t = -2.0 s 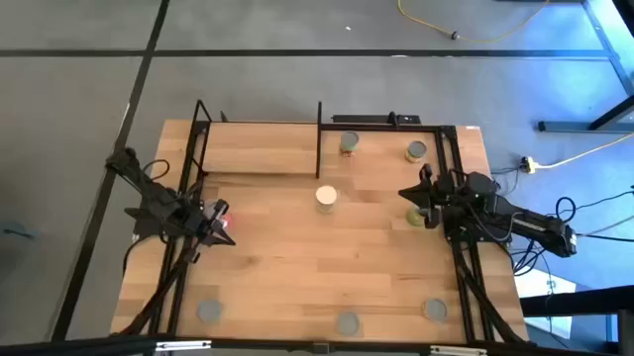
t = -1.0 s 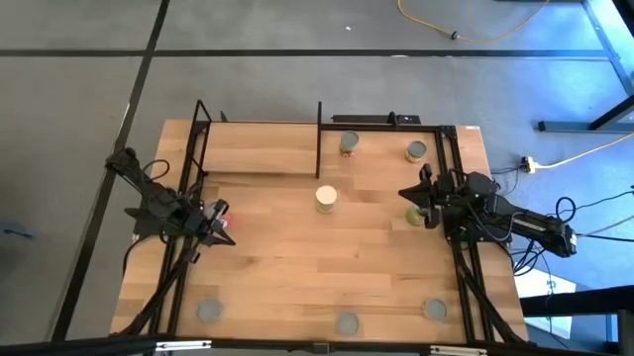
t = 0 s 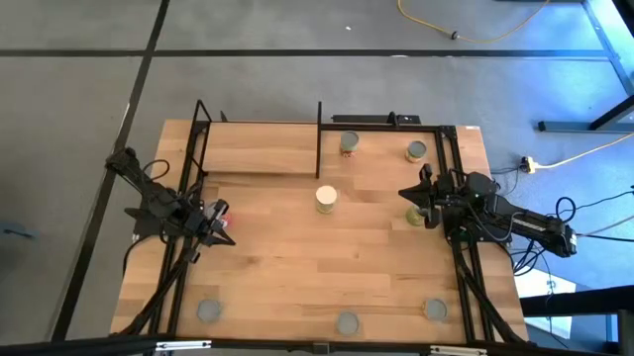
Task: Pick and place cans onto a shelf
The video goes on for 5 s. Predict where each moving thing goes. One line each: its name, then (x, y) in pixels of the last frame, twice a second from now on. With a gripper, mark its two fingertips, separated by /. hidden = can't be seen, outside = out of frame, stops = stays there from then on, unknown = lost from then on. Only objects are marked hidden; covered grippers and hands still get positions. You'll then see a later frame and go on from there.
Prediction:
robot's left gripper: (235, 246)/(235, 246) (239, 228)/(239, 228) (232, 200)/(232, 200) (235, 190)/(235, 191) (243, 194)/(243, 194) (243, 187)/(243, 187) (248, 181)/(250, 185) (286, 186)/(286, 191) (310, 197)/(309, 202) (321, 203)/(319, 207) (323, 201)/(321, 205)
robot's right gripper: (399, 193)/(398, 192) (399, 193)/(399, 191) (402, 189)/(402, 188) (421, 184)/(421, 183) (416, 189)/(416, 188) stops

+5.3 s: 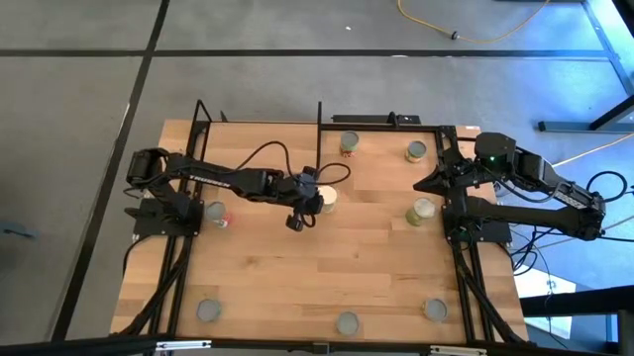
yellow-labelled can: (326, 199) (327, 199) (329, 199) (328, 198) (325, 195) (322, 191) hidden hidden hidden (232, 125) (233, 133)
robot's left gripper: (323, 201)/(321, 205) (327, 202)/(325, 206) (327, 203)/(326, 207) (326, 204)/(326, 204) (323, 203)/(323, 203) (322, 203)/(322, 203) (319, 182)/(319, 182) (293, 143)/(293, 143) (256, 112)/(256, 112) (236, 118)/(236, 118) (236, 129)/(236, 129)

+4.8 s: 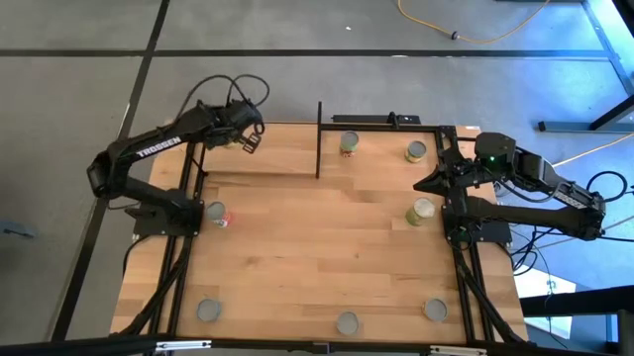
robot's left gripper: (235, 127)/(235, 127) (233, 128)/(233, 128) (229, 127)/(229, 127) (230, 129)/(231, 129) (230, 128)/(232, 129) (239, 123)/(241, 124) (230, 148)/(230, 148) (227, 143)/(227, 143) (223, 136)/(223, 136) (227, 134)/(227, 134) (218, 138)/(218, 138)

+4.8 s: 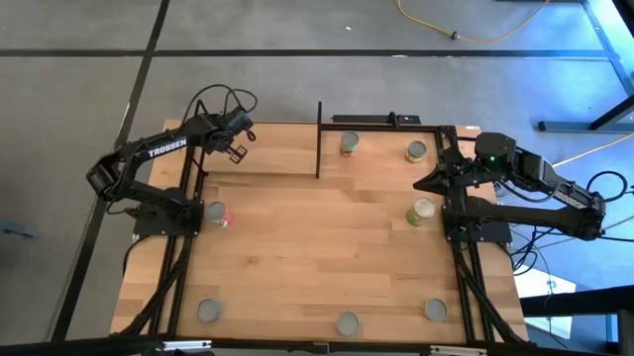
robot's left gripper: (220, 140)/(220, 140) (219, 134)/(219, 134) (226, 137)/(226, 137) (257, 132)/(257, 132) (271, 139)/(271, 139) (274, 157)/(274, 157) (264, 177)/(264, 177) (250, 185)/(250, 185) stops
robot's right gripper: (412, 187)/(412, 186) (412, 187)/(412, 186) (412, 187)/(412, 186) (411, 186)/(411, 185) (415, 191)/(415, 190) (450, 187)/(450, 186) (438, 193)/(439, 191) (428, 193)/(429, 191) (428, 194)/(428, 191) (430, 216)/(430, 212) (424, 220)/(424, 216)

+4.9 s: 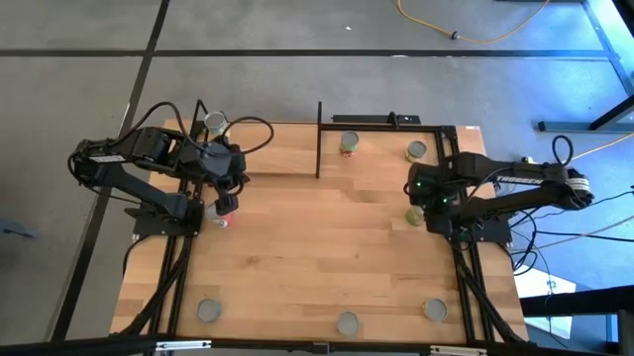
green-labelled can: (420, 212) (420, 212) (420, 212) hidden hidden (408, 209) (400, 207) (375, 201) (336, 212) stops
robot's right gripper: (425, 221)/(425, 216) (421, 216)/(421, 212) (417, 217)/(418, 213) (416, 218)/(417, 214) (414, 216)/(414, 214) (414, 213)/(414, 213) (404, 206)/(404, 206) (375, 199)/(375, 199) (338, 208)/(338, 208) (335, 213)/(335, 212) (334, 216)/(333, 211)

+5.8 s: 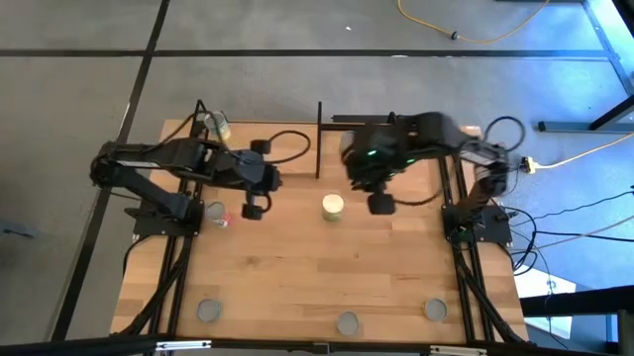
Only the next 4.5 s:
green-labelled can: (333, 207) (333, 207) (333, 207) hidden hidden hidden hidden (320, 190) hidden (252, 137)
robot's left gripper: (284, 184)/(283, 185) (312, 192)/(311, 195) (324, 213)/(323, 216) (329, 212)/(327, 215) (330, 210)/(328, 212) (329, 211)/(329, 211) (326, 213)/(326, 213) (313, 192)/(313, 192) (274, 158)/(274, 158) (253, 136)/(253, 136)
robot's right gripper: (355, 189)/(355, 185) (389, 169)/(388, 165) (400, 165)/(400, 161) (401, 165)/(401, 161) (401, 165)/(401, 161) (401, 165)/(401, 161) (401, 165)/(401, 161) (401, 165)/(401, 161) (398, 165)/(398, 161) (398, 160)/(398, 156)

